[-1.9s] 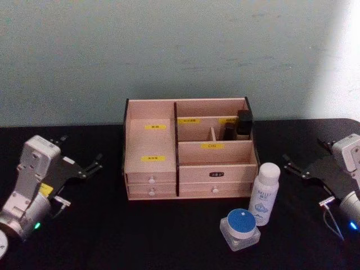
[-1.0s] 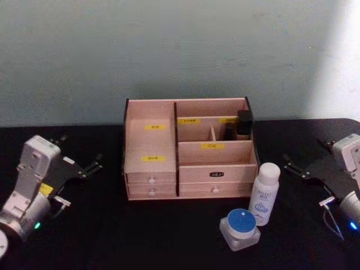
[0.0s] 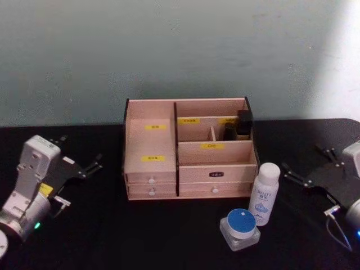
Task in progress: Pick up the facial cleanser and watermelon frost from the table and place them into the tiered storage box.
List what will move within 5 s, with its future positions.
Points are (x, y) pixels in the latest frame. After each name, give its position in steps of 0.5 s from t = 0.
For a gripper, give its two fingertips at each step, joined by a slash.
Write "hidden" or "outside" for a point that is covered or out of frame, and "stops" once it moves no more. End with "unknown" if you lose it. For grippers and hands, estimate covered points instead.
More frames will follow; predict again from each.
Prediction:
white spray bottle: (264, 195) (264, 195) (264, 195) (264, 195) (264, 195) (264, 195) (263, 195) (263, 195) (266, 180) (259, 153) (236, 122)
robot's right gripper: (286, 164)/(318, 145) (287, 187)/(318, 166) (280, 207)/(308, 184) (263, 205)/(289, 183) (254, 195)/(280, 174) (250, 194)/(276, 173) (252, 192)/(273, 175) (255, 189)/(270, 177) (260, 180)/(276, 168) (252, 140)/(268, 128) (224, 105)/(240, 94)

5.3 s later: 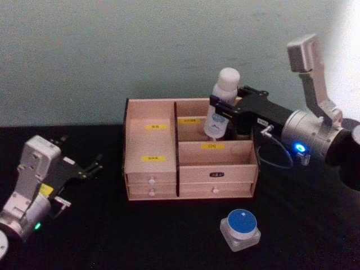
white spray bottle: (222, 104) (211, 103) (204, 106) (204, 108) (204, 113) (203, 119) (202, 126) (201, 127) stops
robot's right gripper: (214, 95)/(230, 86) (200, 97)/(216, 87) (195, 99)/(210, 89) (196, 101)/(211, 91) (195, 106)/(210, 96) (195, 114)/(209, 103) (194, 121)/(208, 111) (193, 121)/(209, 110) (189, 124)/(214, 107) (191, 123)/(216, 105) (203, 138)/(227, 118)

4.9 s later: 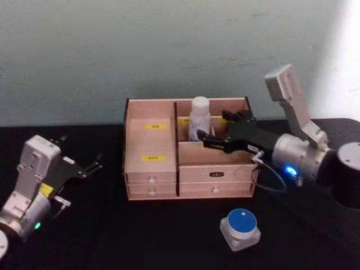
clear jar with blue lid: (240, 229) (240, 229) (240, 229) (240, 229) (240, 229) (240, 229) (240, 229) (238, 231) (237, 229) (229, 207) (214, 173)
robot's right gripper: (200, 130)/(224, 111) (212, 168)/(234, 143) (227, 205)/(246, 178) (232, 224)/(250, 196) (232, 229)/(250, 201) (231, 235)/(248, 206) (230, 237)/(248, 208) (232, 233)/(245, 210) (232, 231)/(245, 211) (229, 208)/(242, 188) (212, 171)/(227, 153)

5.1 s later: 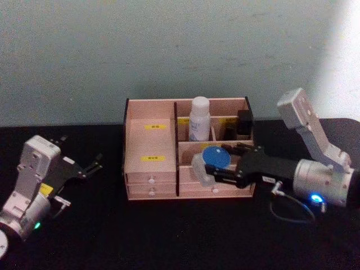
clear jar with blue lid: (211, 166) (191, 144) (173, 128) (165, 131) (157, 135) (152, 138) (153, 140) stops
robot's right gripper: (208, 164)/(223, 146) (186, 138)/(201, 121) (167, 125)/(183, 110) (153, 122)/(168, 107) (147, 130)/(162, 115) (146, 136)/(160, 121) (147, 138)/(162, 123) (145, 140)/(164, 121) (144, 141)/(165, 120) (150, 123)/(171, 102) (191, 94)/(217, 77)

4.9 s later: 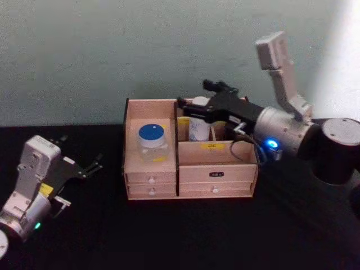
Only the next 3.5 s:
robot's right gripper: (179, 98)/(205, 81) (235, 89)/(266, 77) (265, 91)/(300, 83) (271, 112)/(305, 107) (266, 129)/(299, 124) (265, 132)/(298, 128) stops

